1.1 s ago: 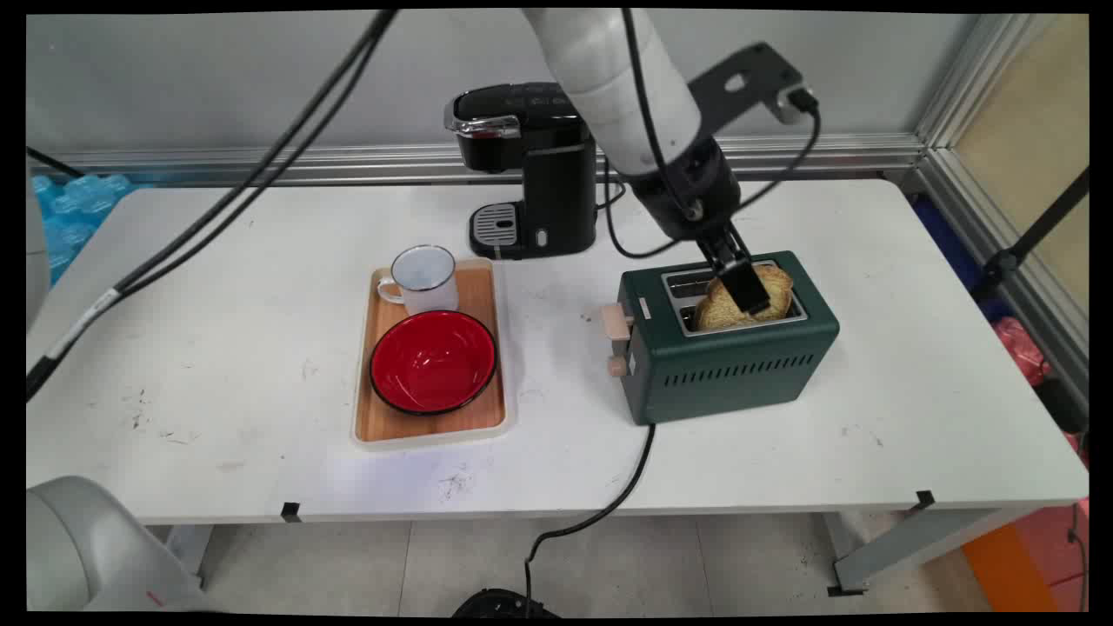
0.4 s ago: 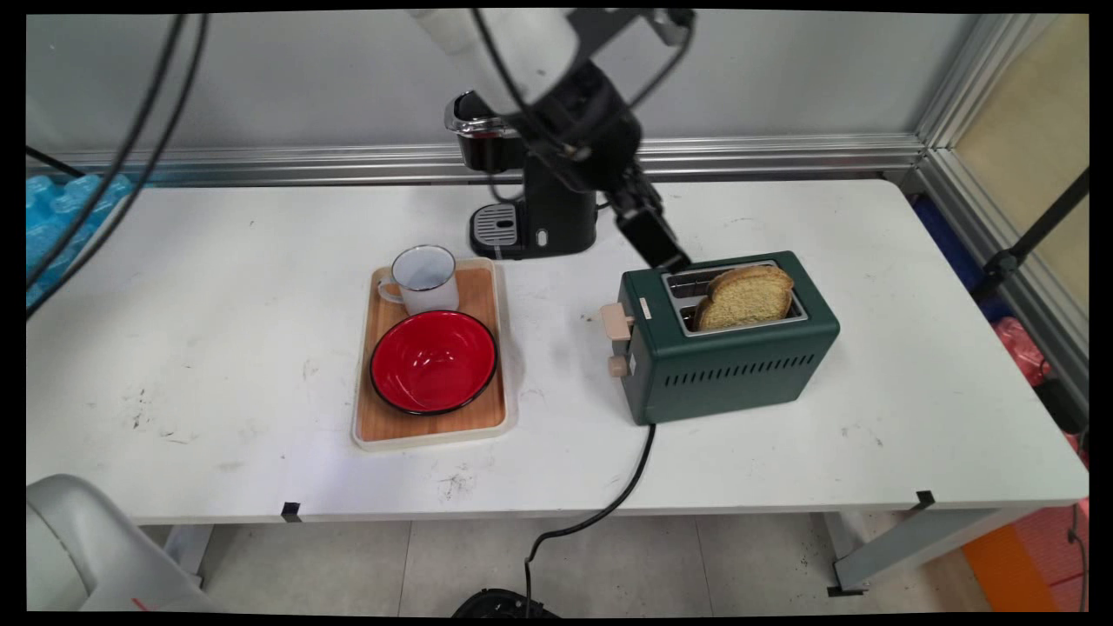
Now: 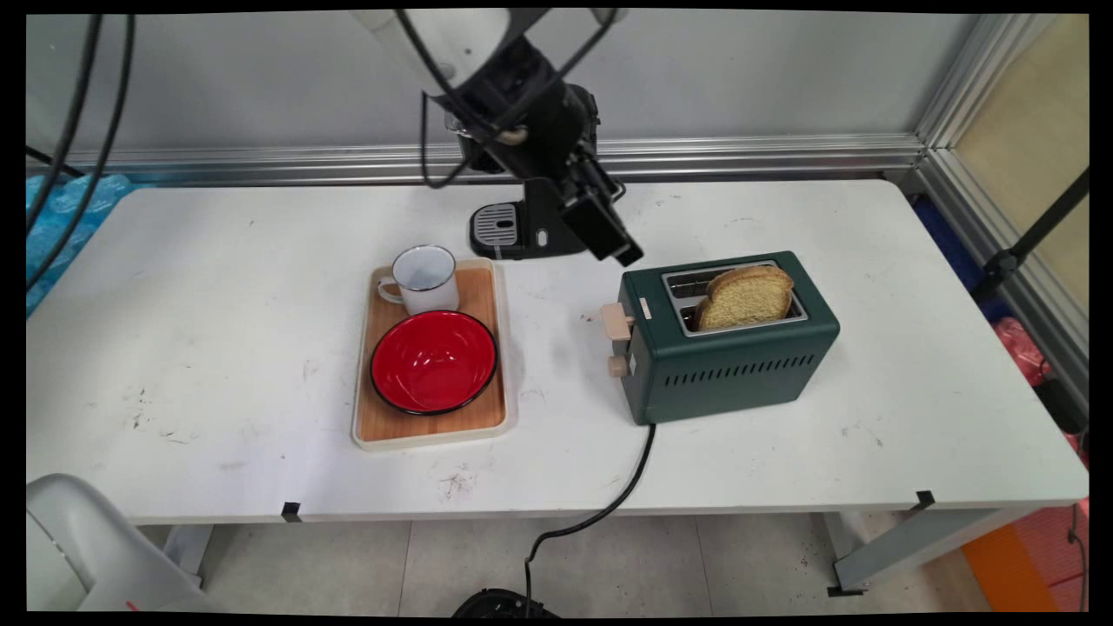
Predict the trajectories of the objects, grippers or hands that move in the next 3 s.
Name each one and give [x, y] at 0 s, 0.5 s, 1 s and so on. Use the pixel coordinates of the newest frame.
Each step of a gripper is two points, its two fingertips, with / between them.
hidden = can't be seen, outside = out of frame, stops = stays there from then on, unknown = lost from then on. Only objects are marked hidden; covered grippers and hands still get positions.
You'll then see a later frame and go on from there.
slice of bread: [743, 301] [743, 301] [743, 301] [743, 301] [742, 308] [740, 319] [739, 323]
beige toaster lever: [614, 322] [614, 322] [614, 322] [615, 323] [616, 332] [616, 343] [616, 348]
robot gripper: [633, 259]/[626, 257] [612, 277]/[607, 273] [620, 304]/[615, 298] [620, 314]/[614, 307] [619, 330]/[614, 323] [619, 341]/[613, 334] [617, 346]/[612, 339]

